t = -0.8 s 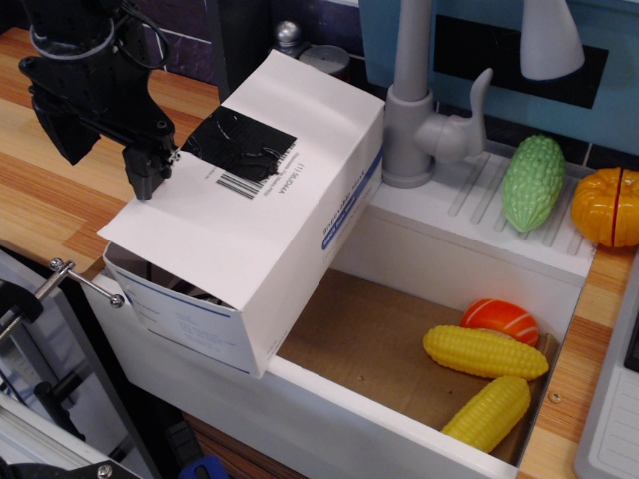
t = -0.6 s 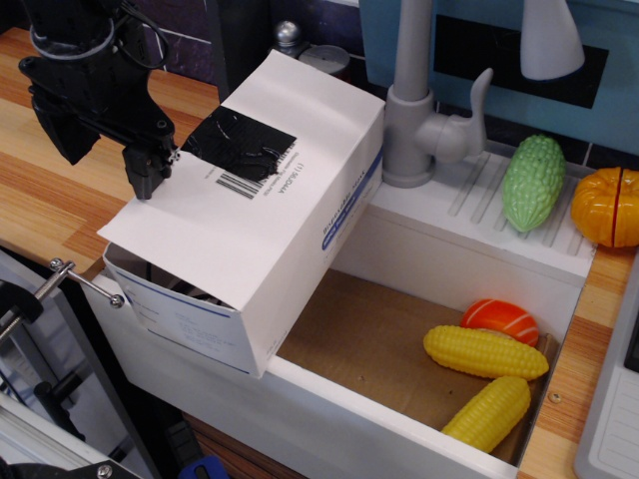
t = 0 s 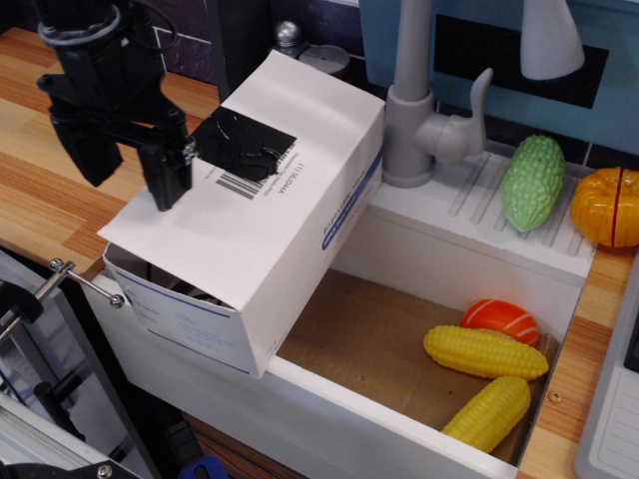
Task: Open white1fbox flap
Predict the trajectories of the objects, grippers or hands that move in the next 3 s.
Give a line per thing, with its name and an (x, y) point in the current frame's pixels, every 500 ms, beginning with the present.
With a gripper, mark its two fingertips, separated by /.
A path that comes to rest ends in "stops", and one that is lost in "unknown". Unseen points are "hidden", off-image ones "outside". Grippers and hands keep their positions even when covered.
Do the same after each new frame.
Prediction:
white cardboard box with flap: (246, 210) (246, 210) (248, 208) (256, 210) (268, 216) (283, 223) (298, 231)
black robot gripper: (97, 185)/(165, 209) (122, 196)/(190, 212) (141, 193)/(212, 206) (181, 168)/(259, 193) (257, 158)/(344, 188) (361, 172)/(454, 186) (465, 187)/(565, 184)

